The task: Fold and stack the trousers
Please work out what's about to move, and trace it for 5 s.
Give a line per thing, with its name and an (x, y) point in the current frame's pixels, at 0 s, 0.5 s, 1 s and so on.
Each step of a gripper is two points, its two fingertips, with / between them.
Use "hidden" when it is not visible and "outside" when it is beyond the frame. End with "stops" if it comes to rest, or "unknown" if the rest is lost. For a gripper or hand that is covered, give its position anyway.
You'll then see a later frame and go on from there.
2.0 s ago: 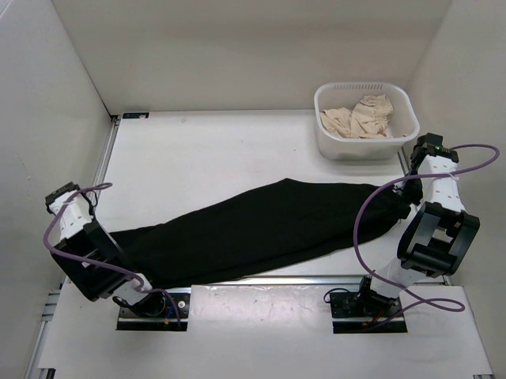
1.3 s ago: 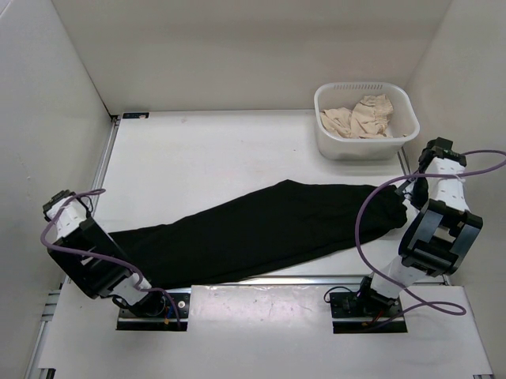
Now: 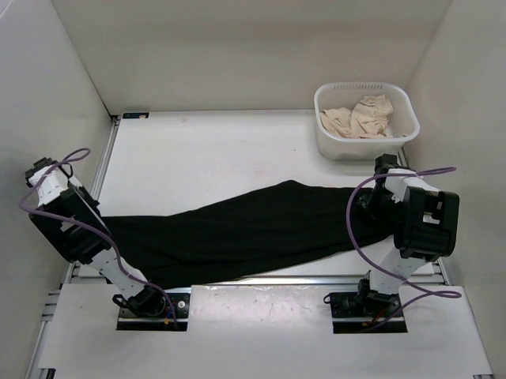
black trousers: (250, 233) (250, 233) (252, 232) (253, 223) (253, 197) (249, 193) (248, 193) (247, 195) (245, 198) (244, 201) (246, 203)
robot's left gripper: (102, 223)/(102, 223) (98, 236)/(106, 231) (109, 230)/(123, 224) (123, 271)/(138, 269) (119, 215)/(134, 212) (102, 187)/(119, 181) (102, 192)/(119, 185) (110, 192)/(110, 192) (94, 194)/(94, 194) (94, 233)/(101, 231) (94, 235)/(102, 234)
robot's right gripper: (359, 216)/(363, 221) (356, 207)/(369, 219) (318, 192)/(326, 194) (292, 194)/(292, 194) (298, 176)/(298, 176) (295, 167)/(302, 170) (314, 188)/(325, 192) (320, 190)/(331, 194) (325, 198)/(336, 202) (328, 194)/(351, 205) (369, 199)/(386, 220)

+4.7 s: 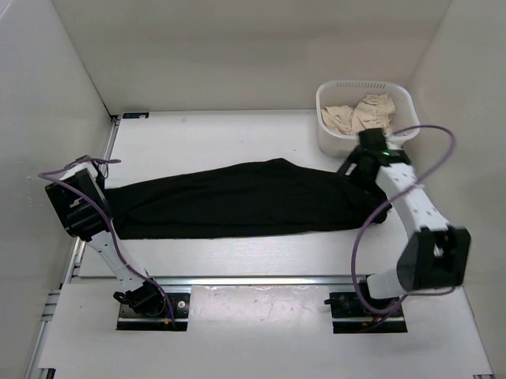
black trousers: (245, 202) (246, 203) (246, 206) (229, 208) (212, 208) (213, 207) (217, 207) (217, 206) (242, 205) (251, 201) (240, 205)
robot's left gripper: (94, 233)/(101, 232) (94, 236)/(101, 234) (94, 241)/(105, 238) (106, 241)/(114, 239) (112, 239)/(120, 237) (112, 239)/(121, 237) (112, 235)/(124, 233) (112, 235)/(124, 232) (117, 229)/(133, 224) (172, 214)/(188, 212) (197, 223)/(197, 223)
robot's right gripper: (345, 179)/(367, 195) (368, 199)/(383, 219) (378, 201)/(379, 202) (298, 164)/(300, 164) (228, 191)/(230, 190) (190, 211)/(210, 197) (236, 177)/(262, 171) (284, 203)/(301, 207) (318, 202)/(318, 202) (272, 161)/(272, 161) (220, 199)/(220, 199)

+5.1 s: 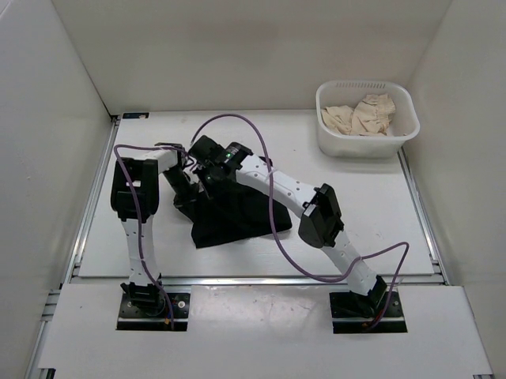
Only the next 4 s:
robot's left gripper: (198, 222)/(198, 222) (198, 214)/(201, 213) (161, 191)/(176, 190) (211, 198)/(228, 207) (219, 188)/(219, 188) (183, 169)/(198, 172) (153, 157)/(178, 158) (107, 205)/(133, 196) (96, 226)/(121, 212)
robot's right gripper: (210, 199)/(210, 199) (189, 211)/(207, 198) (203, 191)/(226, 177) (267, 214)/(290, 215) (272, 222)/(276, 222) (267, 221)/(277, 223) (268, 208)/(289, 212) (337, 183)/(363, 193) (364, 201)/(390, 215)

